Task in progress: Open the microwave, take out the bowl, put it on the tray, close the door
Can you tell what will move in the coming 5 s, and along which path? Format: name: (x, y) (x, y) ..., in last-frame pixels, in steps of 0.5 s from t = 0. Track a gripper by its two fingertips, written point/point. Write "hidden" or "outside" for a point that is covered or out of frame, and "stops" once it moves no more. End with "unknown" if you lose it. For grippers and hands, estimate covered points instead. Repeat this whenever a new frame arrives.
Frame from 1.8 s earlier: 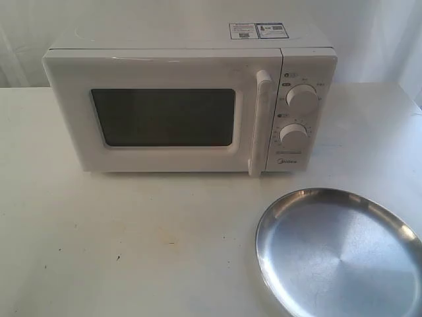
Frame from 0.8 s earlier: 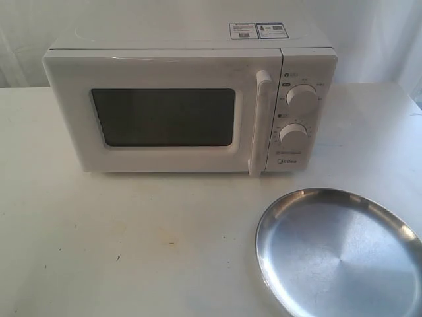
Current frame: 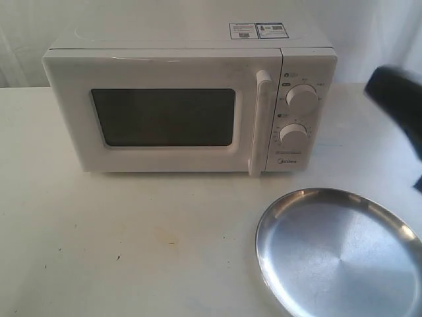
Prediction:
white microwave door: (165, 115) (165, 115) (165, 115) (165, 115) (165, 115) (162, 126) (158, 141) (159, 139) (160, 139) (142, 156) (94, 190)
robot's right gripper: (364, 78)/(364, 78) (304, 164)/(304, 164) (278, 147)/(278, 147) (259, 144)/(281, 129) (249, 143)/(257, 137) (244, 151)/(250, 145) (223, 215)/(224, 206) (222, 226)/(228, 198) (223, 222)/(234, 205) (242, 274)/(245, 266) (246, 208)/(246, 208)

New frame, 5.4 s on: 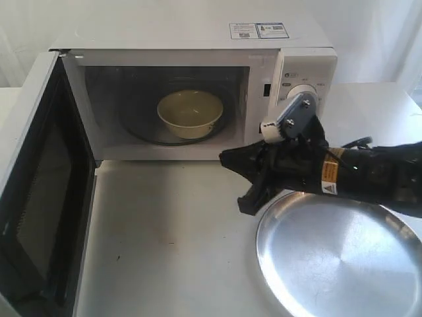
cream bowl: (190, 114) (190, 114) (190, 114) (182, 106) (173, 96) (247, 165) (321, 235) (332, 246) stops
robot's right gripper: (221, 159)/(221, 159) (183, 126)/(183, 126) (173, 142)/(182, 117) (183, 141)/(188, 129) (159, 132)/(160, 130) (247, 182)/(249, 180) (311, 265)/(313, 264) (278, 273)/(299, 258) (285, 264)/(315, 248) (146, 219)/(146, 217) (46, 162)/(46, 162)

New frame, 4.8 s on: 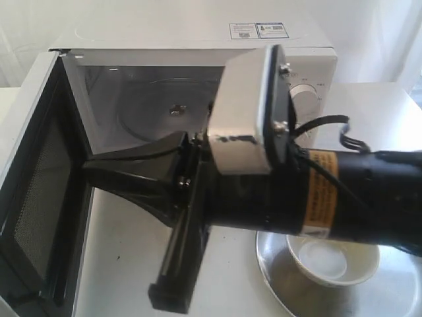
white microwave door: (44, 195) (44, 195) (30, 195) (27, 195) (29, 195) (69, 189) (141, 159) (155, 143) (162, 130) (164, 118) (165, 115)
robot's right gripper: (84, 173)/(84, 173) outside outside outside outside outside (102, 33)/(102, 33) (225, 107)/(225, 107) (171, 105)/(171, 105) (219, 76)/(219, 76) (208, 50)/(208, 50)

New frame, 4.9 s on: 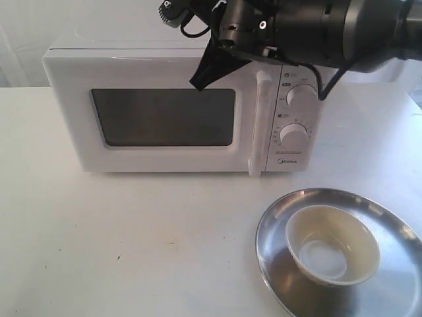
robot's right gripper: (226, 47)/(226, 47) (55, 73)/(55, 73) (99, 253)/(99, 253) (174, 186)/(174, 186) outside outside outside outside outside stops

